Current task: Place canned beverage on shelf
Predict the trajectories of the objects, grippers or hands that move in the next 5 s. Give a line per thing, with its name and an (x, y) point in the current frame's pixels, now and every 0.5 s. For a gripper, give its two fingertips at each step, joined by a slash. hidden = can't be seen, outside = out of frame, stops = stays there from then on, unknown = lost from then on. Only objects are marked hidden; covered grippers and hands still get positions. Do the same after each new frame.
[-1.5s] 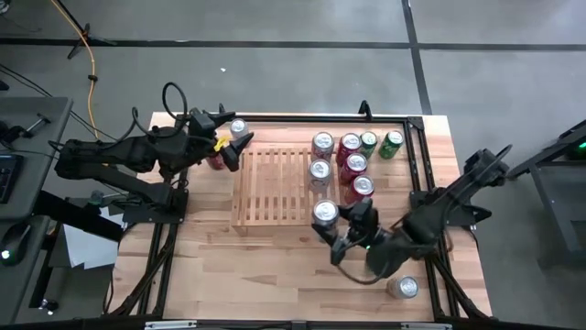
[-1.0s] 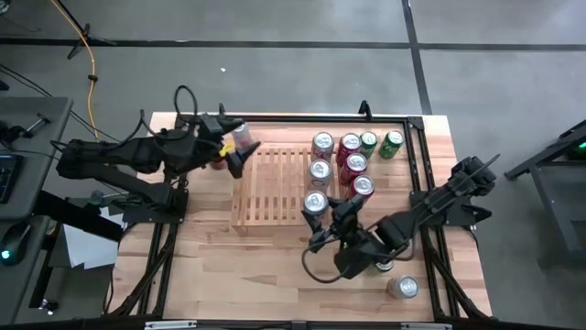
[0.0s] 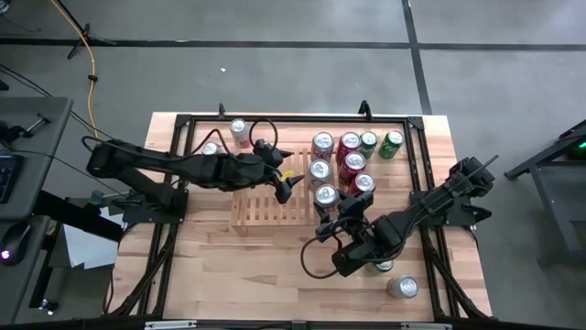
robot's left gripper: (291, 154)/(303, 175) (291, 153)/(304, 173) (291, 153)/(303, 174) (295, 159)/(303, 182) (287, 164)/(288, 166) (299, 176)/(299, 176) (301, 182)/(301, 182) (304, 184)/(304, 184) (308, 185)/(308, 185) (307, 178)/(307, 178) (305, 175)/(305, 175)
robot's right gripper: (315, 200)/(332, 189) (314, 201)/(333, 187) (312, 198)/(332, 184) (313, 192)/(334, 175) (345, 180)/(355, 171) (357, 193)/(358, 193) stops

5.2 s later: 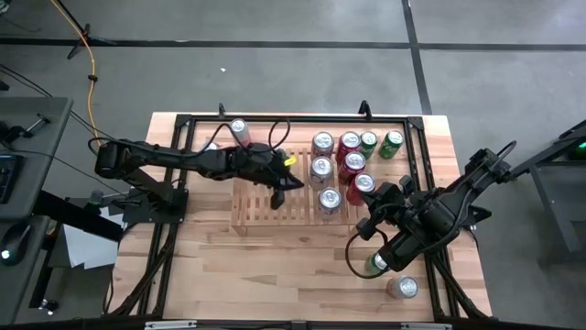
robot's left gripper: (302, 186)/(302, 186) (310, 189)/(310, 189) (312, 183)/(312, 183) (311, 179)/(311, 179) (295, 159)/(295, 159) (290, 155)/(290, 155) stops
robot's right gripper: (361, 193)/(361, 193) (361, 193)/(361, 193) (361, 193)/(361, 193) (361, 194)/(361, 194) (343, 243)/(343, 243) (346, 246)/(346, 246) (330, 221)/(330, 221) (329, 215)/(329, 215) (336, 231)/(336, 231) (331, 227)/(331, 227) (327, 216)/(327, 216)

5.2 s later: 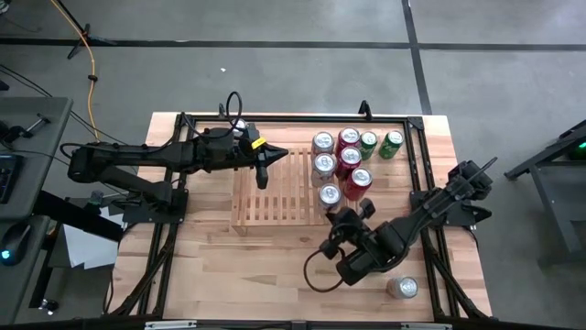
robot's left gripper: (287, 152)/(287, 152) (287, 151)/(287, 151) (287, 151)/(287, 151) (287, 151)/(287, 151) (287, 150)/(287, 150) (272, 152)/(272, 152) (250, 150)/(250, 150) (251, 152)/(251, 152) (254, 151)/(254, 151) (257, 148)/(257, 148) (257, 158)/(257, 158)
robot's right gripper: (327, 213)/(327, 213) (326, 209)/(326, 209) (325, 203)/(325, 203) (325, 205)/(325, 205) (344, 227)/(344, 227) (355, 195)/(355, 195) (354, 172)/(354, 172) (353, 174)/(353, 174) (355, 162)/(355, 162) (352, 158)/(352, 158) (332, 165)/(332, 165)

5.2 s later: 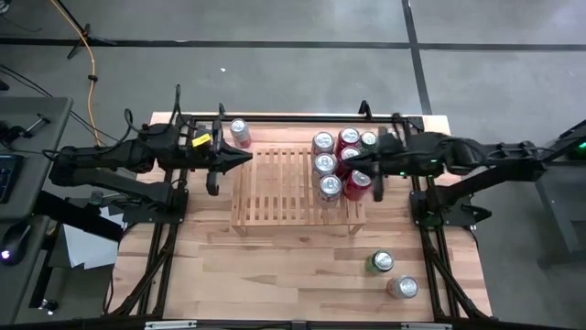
robot's left gripper: (253, 156)/(253, 156) (253, 155)/(253, 155) (253, 152)/(253, 152) (251, 144)/(251, 144) stops
robot's right gripper: (344, 161)/(344, 161) (359, 155)/(359, 155) (358, 154)/(358, 154) (359, 148)/(359, 148) (360, 144)/(360, 144) (358, 117)/(358, 117) (346, 119)/(346, 119) (344, 124)/(344, 124) (344, 130)/(344, 130) (345, 123)/(345, 123) (386, 160)/(386, 160)

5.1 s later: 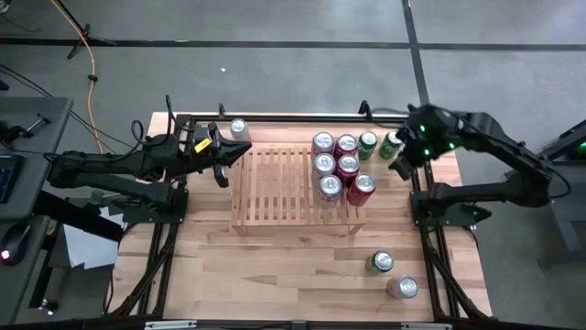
robot's left gripper: (252, 144)/(252, 144) (252, 144)/(252, 144) (251, 144)/(251, 144) (251, 144)/(251, 144) (251, 144)/(251, 144) (251, 142)/(251, 142) (251, 142)/(251, 142) (248, 141)/(248, 141) (233, 140)/(233, 140) stops
robot's right gripper: (388, 168)/(388, 168) (375, 192)/(375, 192) (367, 192)/(367, 192) (370, 194)/(370, 194) (376, 200)/(376, 200) (365, 199)/(365, 199) (362, 197)/(362, 197) (366, 195)/(366, 195) (368, 157)/(368, 157) (363, 147)/(363, 147) (363, 145)/(363, 145)

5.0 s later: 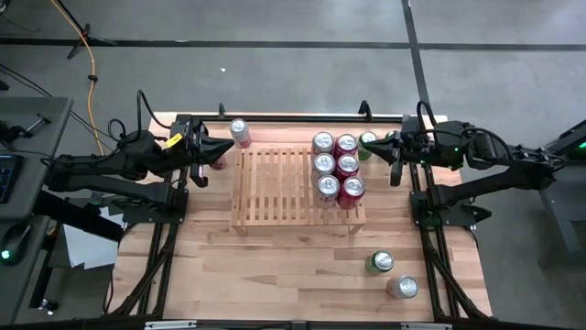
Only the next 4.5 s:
green soda can: (391, 145) (391, 145) (391, 145) (391, 145) (391, 145) (391, 145) (392, 145) (392, 146) (391, 135) (378, 106)
robot's right gripper: (363, 145)/(363, 145) (363, 145)/(363, 145) (363, 145)/(363, 145) (367, 133)/(370, 129) (368, 98)/(387, 99) (383, 124)/(404, 122) (383, 132)/(403, 134) (382, 137)/(403, 140) (385, 139)/(402, 141) (377, 94)/(394, 93)

